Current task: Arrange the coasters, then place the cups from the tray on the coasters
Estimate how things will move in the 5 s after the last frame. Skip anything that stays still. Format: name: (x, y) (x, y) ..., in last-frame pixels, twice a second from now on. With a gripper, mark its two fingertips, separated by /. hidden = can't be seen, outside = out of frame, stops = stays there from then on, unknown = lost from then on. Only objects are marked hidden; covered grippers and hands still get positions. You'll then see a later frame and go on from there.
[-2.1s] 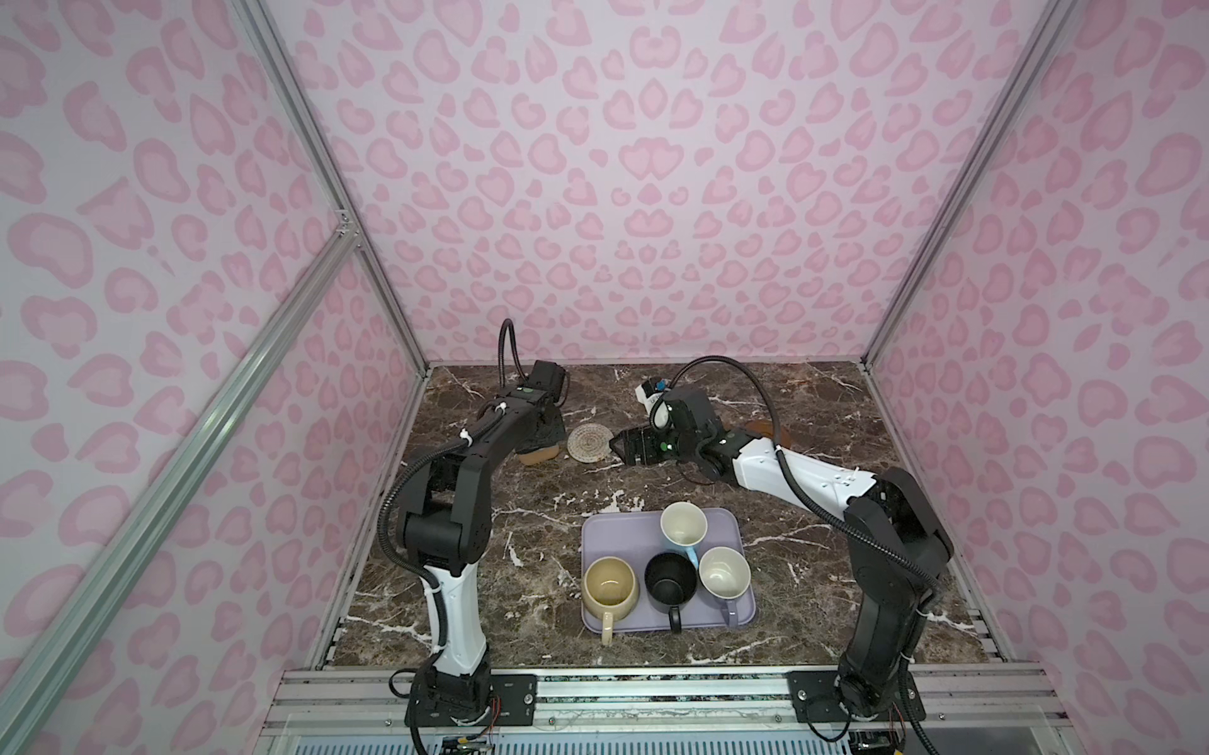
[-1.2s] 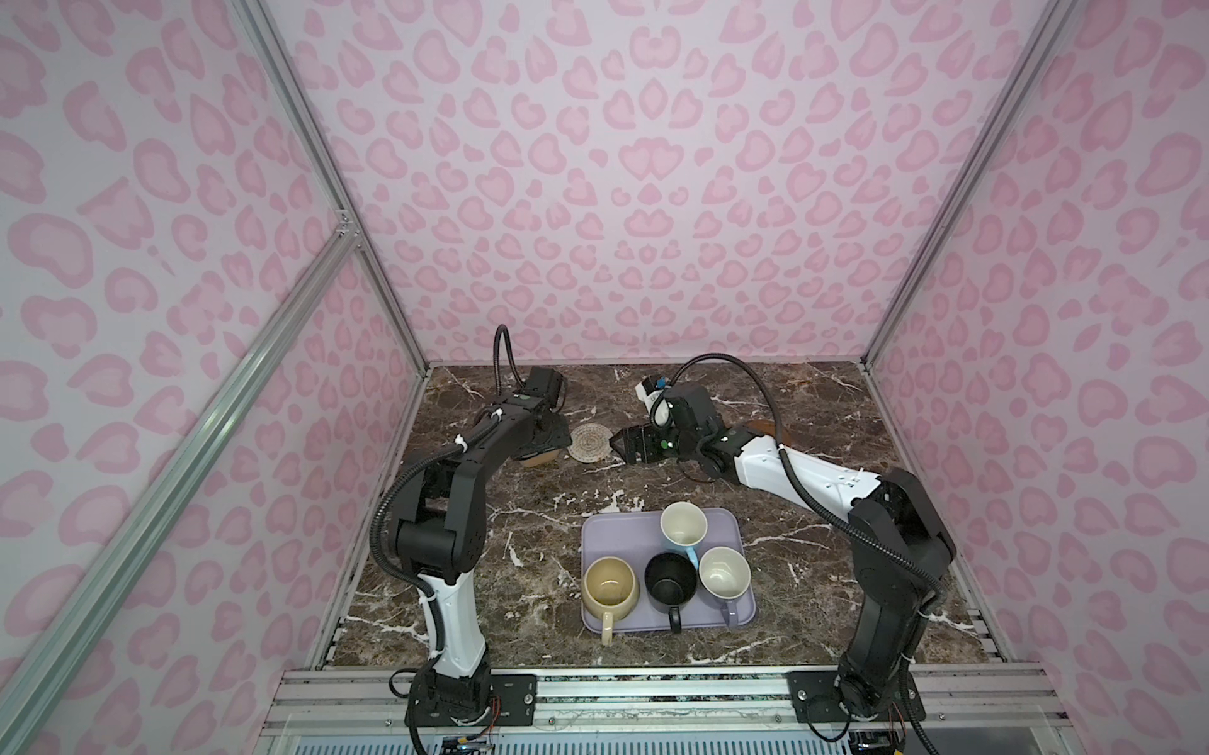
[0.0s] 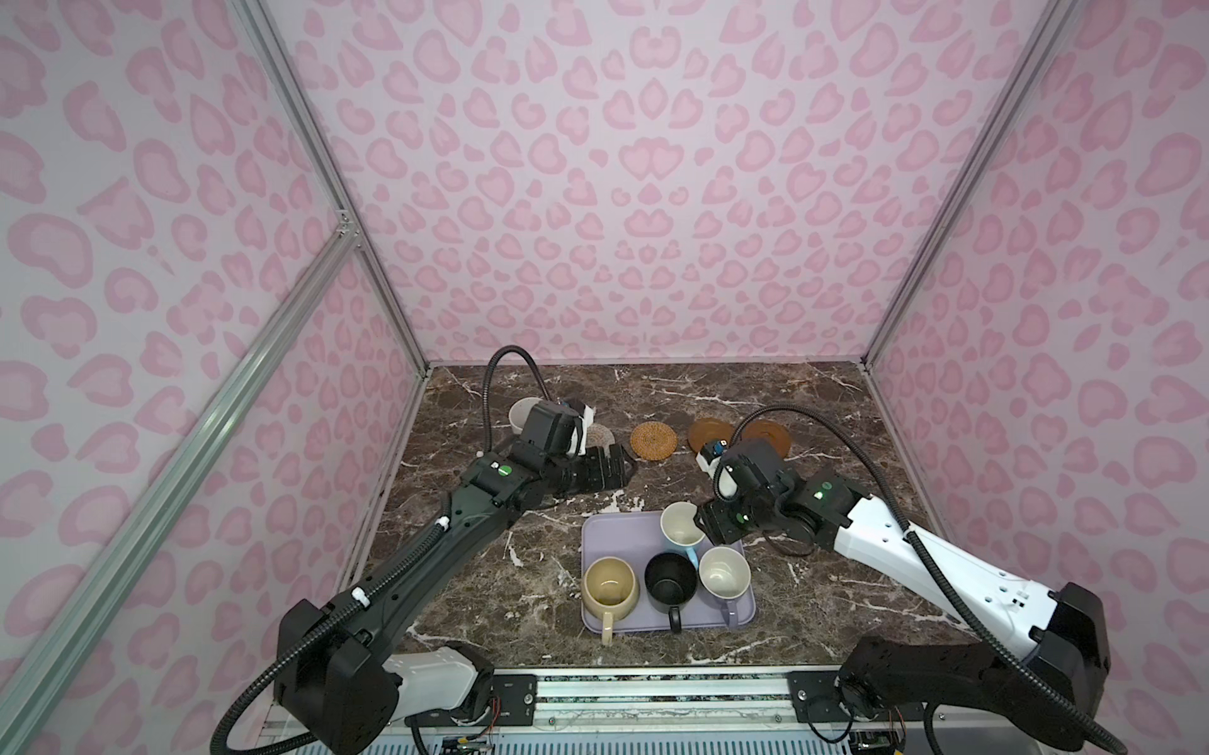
light blue mug: (684, 528) (683, 528) (681, 526) (678, 521) (675, 517) (671, 505) (656, 475) (633, 434) hidden hidden hidden
robot's left gripper: (596, 474)/(636, 467) (604, 520)/(645, 513) (601, 522)/(643, 514) (599, 522)/(640, 514) (603, 523)/(643, 512) (600, 517)/(639, 506) (583, 486)/(621, 472) (552, 466)/(586, 447) (536, 456)/(565, 432) (521, 456)/(553, 431) (520, 461)/(553, 436)
robot's right gripper: (695, 522)/(724, 507) (690, 554)/(707, 544) (685, 554)/(700, 546) (684, 548)/(696, 542) (684, 544)/(688, 542) (685, 537)/(689, 535) (671, 503)/(676, 501) (637, 458)/(642, 456) (608, 440)/(613, 439) (593, 440)/(598, 439) (592, 440)/(597, 440)

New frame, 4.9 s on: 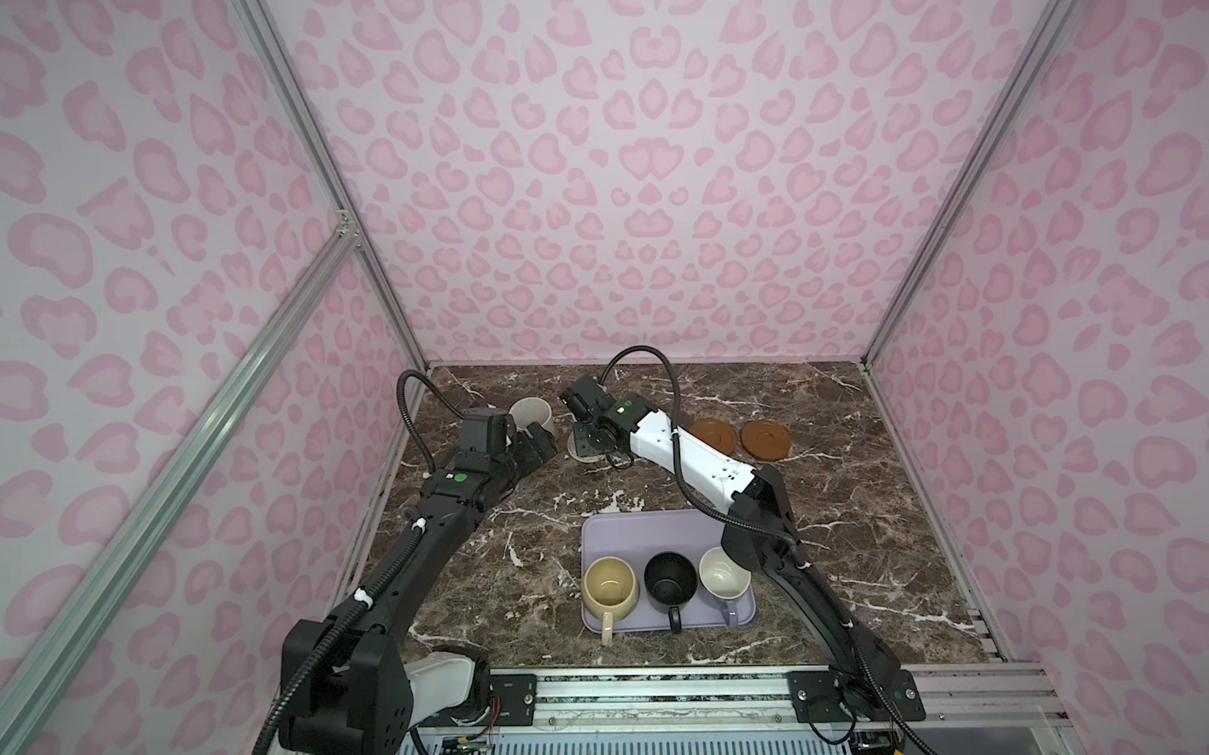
robot's left gripper: (517, 460)/(551, 435) (521, 461)/(554, 437) (524, 461)/(556, 437) (522, 459)/(555, 436) (544, 467)/(582, 450) (571, 511)/(616, 504) (581, 575)/(629, 578) (584, 606)/(633, 612) (599, 616)/(624, 620) (605, 615)/(614, 616) (603, 609)/(611, 610)
robot's right gripper: (591, 440)/(596, 439) (592, 443)/(597, 443) (584, 447)/(601, 444) (580, 436)/(618, 432) (605, 435)/(654, 427) (650, 485)/(691, 468) (668, 533)/(703, 509) (666, 539)/(698, 515) (667, 541)/(700, 520) (664, 547)/(697, 527) (663, 551)/(694, 530)

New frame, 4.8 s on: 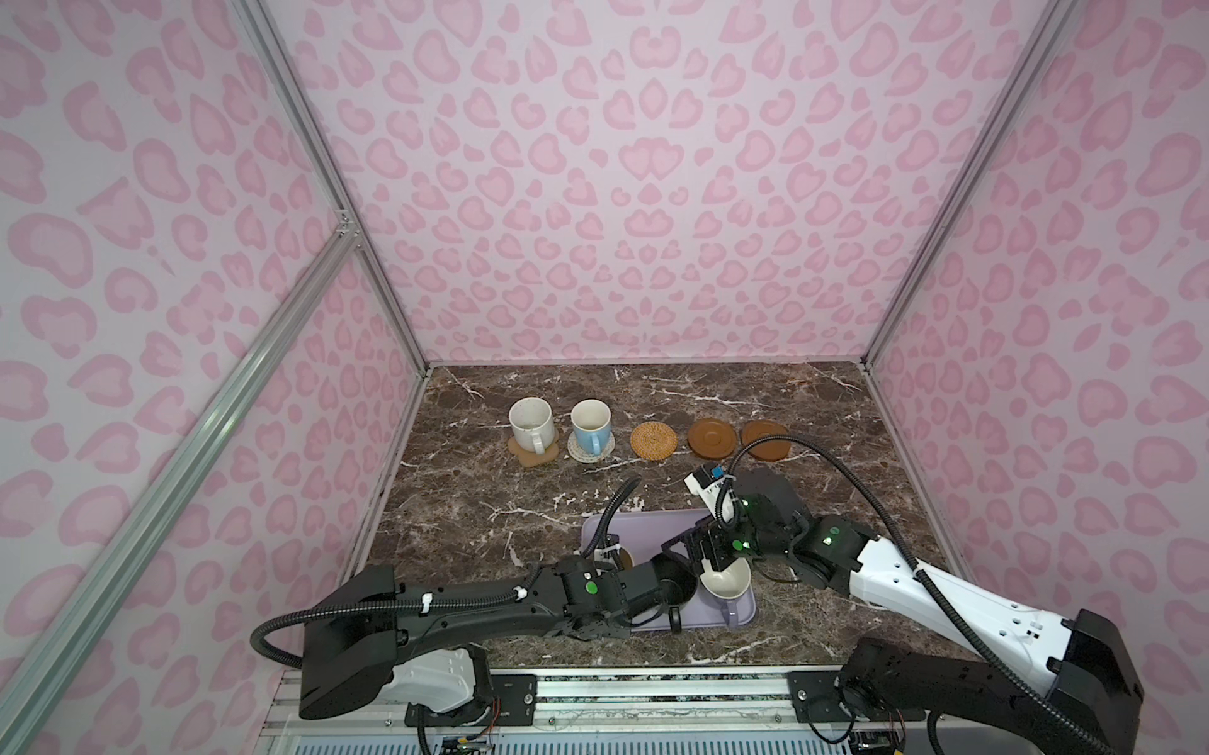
tan mug: (606, 574) (605, 565) (603, 557) (607, 525) (619, 476) hidden (654, 423) (654, 426) hidden hidden hidden
robot's left gripper: (606, 610)/(614, 611) (602, 605)/(610, 605) (601, 595)/(609, 596) (602, 565)/(609, 566) (620, 509)/(628, 510) (641, 457)/(648, 457) (653, 436)/(659, 435) (654, 437)/(661, 436) (654, 442)/(660, 441) stops
robot's right gripper: (663, 549)/(695, 528) (660, 549)/(691, 528) (657, 542)/(688, 521) (667, 517)/(699, 501) (680, 478)/(714, 467) (695, 443)/(731, 442) (698, 442)/(733, 443) (698, 448)/(734, 449) stops

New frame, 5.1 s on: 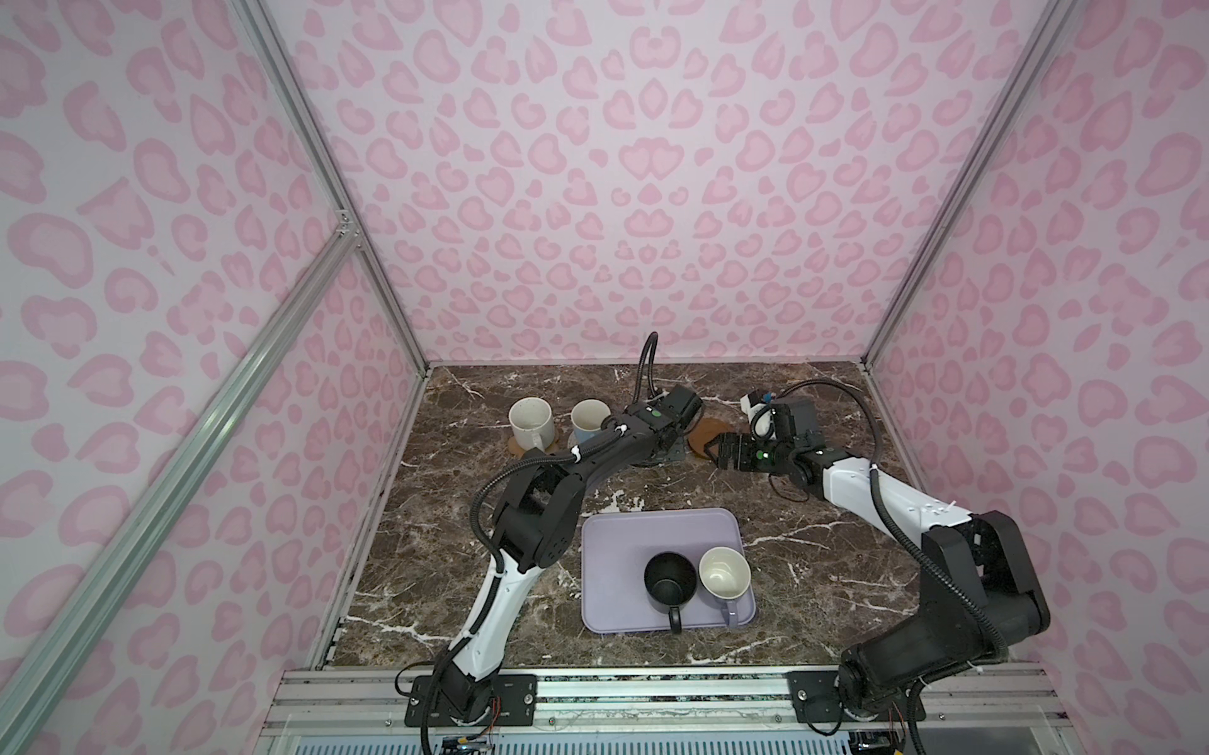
black mug: (671, 583) (671, 583) (671, 583) (671, 583) (671, 583) (671, 583) (666, 577) (659, 565) (655, 562) stops
robot's left gripper: (656, 448)/(662, 447) (641, 445)/(673, 442) (620, 437)/(665, 431) (602, 470)/(647, 465) (598, 508)/(642, 502) (593, 523)/(636, 515) (593, 539)/(634, 529) (588, 551)/(626, 535) (582, 557)/(620, 540) (585, 553)/(621, 535) (587, 545)/(621, 527)
robot's right gripper: (705, 448)/(741, 451) (705, 446)/(741, 449) (693, 457)/(732, 450) (688, 524)/(728, 505) (689, 585)/(719, 564) (667, 622)/(688, 608) (662, 616)/(681, 607) (659, 601)/(673, 593) (660, 599)/(672, 592) (660, 597)/(667, 593) (658, 588)/(665, 584)

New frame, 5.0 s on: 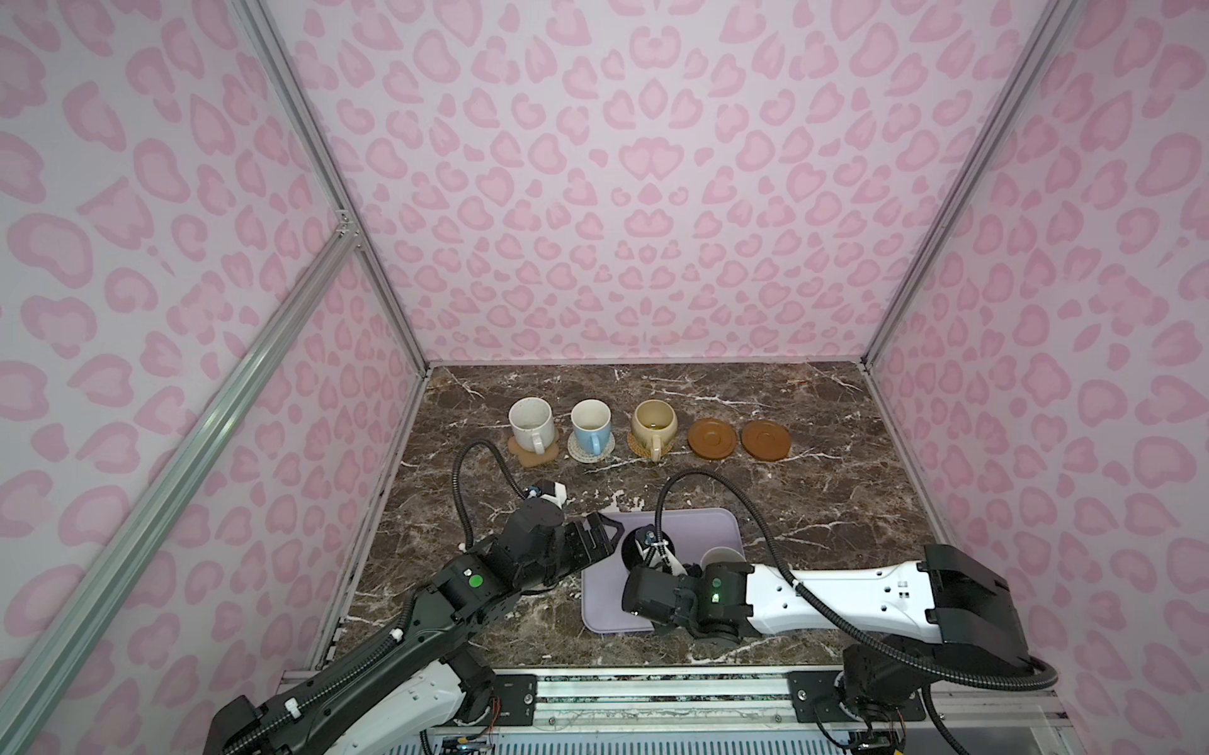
black mug: (648, 555) (652, 527) (675, 481) (712, 439) (730, 415) (727, 406) (722, 413) stops
robot's left gripper: (587, 545)/(621, 527) (592, 527)/(624, 511) (597, 495)/(631, 482) (616, 452)/(655, 443) (638, 419)/(679, 412) (652, 407)/(691, 396) stops
robot's right gripper: (658, 588)/(665, 584) (664, 560)/(671, 556) (681, 514)/(688, 511) (717, 472)/(724, 471) (734, 448)/(741, 448) (725, 436)/(732, 436) (718, 440)/(724, 440) stops

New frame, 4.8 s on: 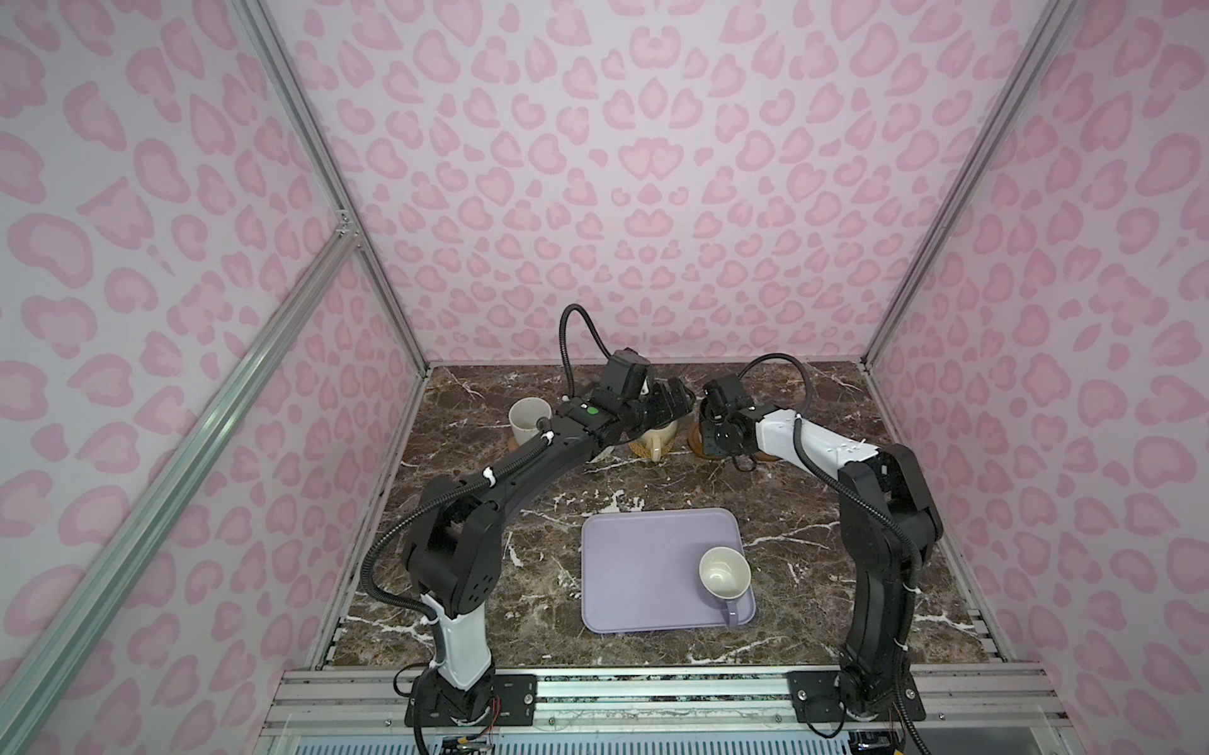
robot's left gripper: (659, 414)/(694, 396) (658, 415)/(693, 397) (656, 415)/(691, 397) (648, 417)/(684, 401) (647, 470)/(684, 461) (643, 521)/(683, 515) (639, 540)/(677, 530) stops
robot's right gripper: (716, 443)/(722, 443) (712, 444)/(723, 444) (710, 438)/(731, 438) (713, 439)/(760, 438) (714, 525)/(761, 511) (720, 593)/(765, 572) (714, 622)/(758, 598) (724, 613)/(746, 603) (723, 609)/(733, 605) (725, 607)/(731, 604) (727, 591)/(734, 588)

